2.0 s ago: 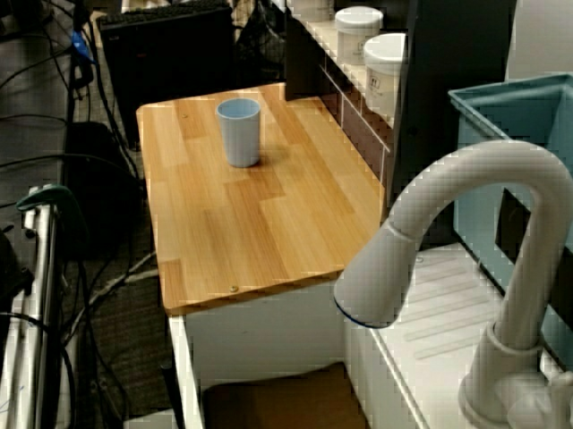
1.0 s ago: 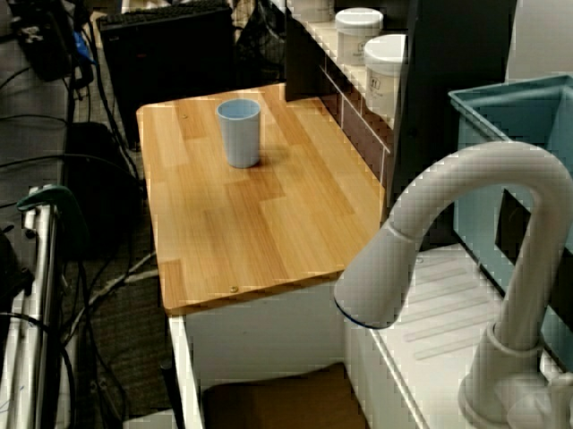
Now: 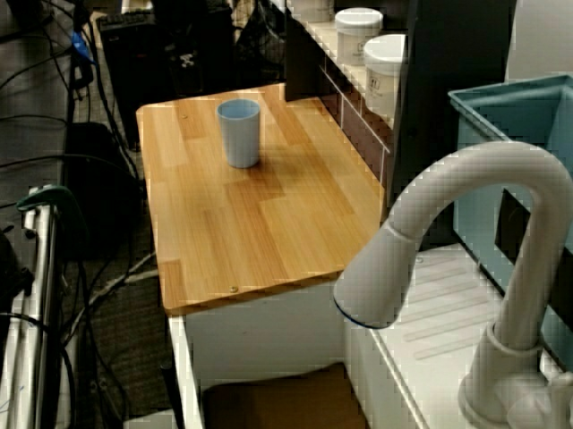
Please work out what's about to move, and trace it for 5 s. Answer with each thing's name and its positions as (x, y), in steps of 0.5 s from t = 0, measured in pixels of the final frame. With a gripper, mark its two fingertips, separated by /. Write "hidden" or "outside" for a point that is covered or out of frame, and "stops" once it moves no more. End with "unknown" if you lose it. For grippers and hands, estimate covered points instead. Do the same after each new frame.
light blue plastic cup: (240, 132) (240, 132) (240, 132) (240, 132) (240, 132) (240, 132) (240, 132) (241, 128) (240, 127) (238, 126) (230, 114)
black robot gripper: (190, 92)/(182, 74) (229, 97)/(218, 76) (245, 103)/(231, 82) (248, 115)/(231, 94) (251, 127)/(232, 105) (254, 134)/(233, 112) (255, 132)/(234, 111) (256, 129)/(237, 110) (252, 127)/(239, 113) (247, 125)/(240, 116) (240, 110)/(234, 102)

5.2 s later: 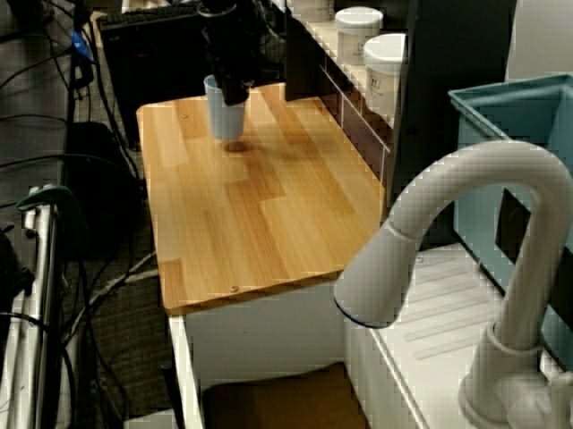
light blue plastic cup: (227, 107) (222, 81) (218, 60) (217, 63) (215, 67) (213, 80) (217, 88) stops
black robot gripper: (236, 103)/(231, 96) (231, 77)/(226, 70) (227, 55)/(222, 49) (226, 59)/(221, 52) (223, 63)/(218, 57) (221, 75)/(217, 68) (224, 78)/(214, 70) (225, 78)/(210, 66) (222, 72)/(206, 57) (214, 51)/(198, 37) (203, 25)/(188, 13)

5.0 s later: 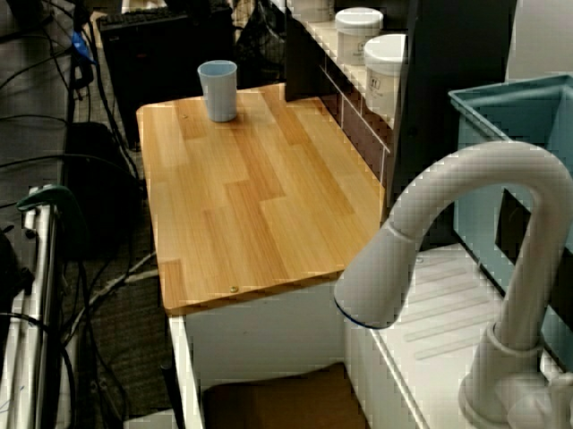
light blue plastic cup: (218, 91) (218, 91) (218, 91) (218, 91) (218, 91) (218, 91) (215, 91) (214, 93) (215, 86) (221, 79) (230, 94)
black robot gripper: (203, 25)/(188, 13) (208, 38)/(193, 24) (213, 50)/(198, 36) (217, 59)/(201, 44) (215, 69)/(200, 54) (213, 78)/(198, 61) (211, 81)/(201, 69) (209, 84)/(204, 75) (209, 75)/(205, 67) (215, 67)/(211, 59) (224, 81)/(220, 72)

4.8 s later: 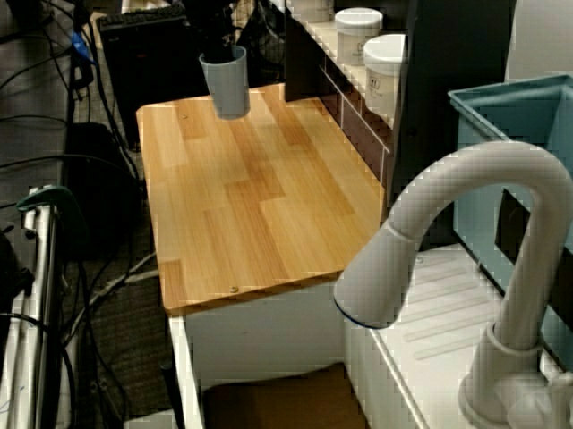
light blue plastic cup: (227, 81) (235, 112) (243, 140) (237, 162) (236, 172) (234, 173) stops
black robot gripper: (220, 69)/(216, 60) (230, 99)/(225, 89) (237, 128)/(233, 117) (232, 147)/(225, 136) (233, 146)/(218, 131) (232, 131)/(215, 115) (231, 115)/(212, 99) (223, 102)/(205, 87) (217, 108)/(200, 92) (222, 136)/(205, 119) (220, 142)/(203, 125)

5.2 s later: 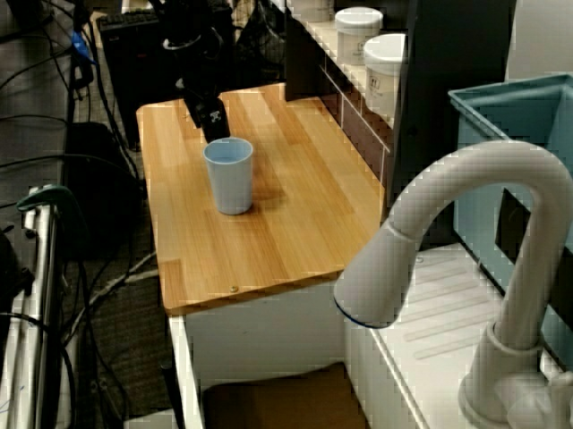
light blue plastic cup: (230, 175) (230, 175) (230, 175) (237, 183) (266, 207) (302, 236) (318, 220) (329, 209) (317, 222) (303, 235) (301, 237)
black robot gripper: (218, 142)/(201, 125) (219, 146)/(204, 131) (222, 152)/(212, 140) (229, 166)/(221, 155) (241, 192)/(231, 178) (250, 217)/(237, 198) (252, 198)/(239, 179) (258, 145)/(250, 129) (264, 138)/(274, 124) (261, 153)/(282, 142) (265, 175)/(291, 163)

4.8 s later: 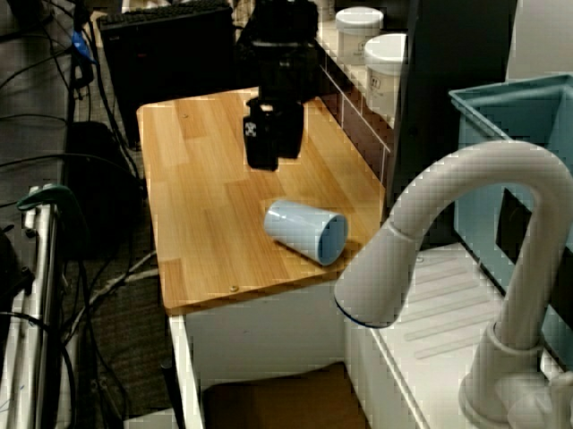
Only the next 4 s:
light blue plastic cup: (307, 231) (291, 245) (275, 258) (265, 264) (256, 270) (248, 275) (251, 277) (292, 348) (312, 406)
black robot gripper: (262, 169)/(287, 157) (269, 183)/(295, 171) (277, 198)/(304, 185) (245, 214)/(271, 197) (213, 231)/(238, 209) (191, 249)/(215, 222) (210, 273)/(232, 240) (217, 289)/(246, 258) (219, 273)/(250, 245)

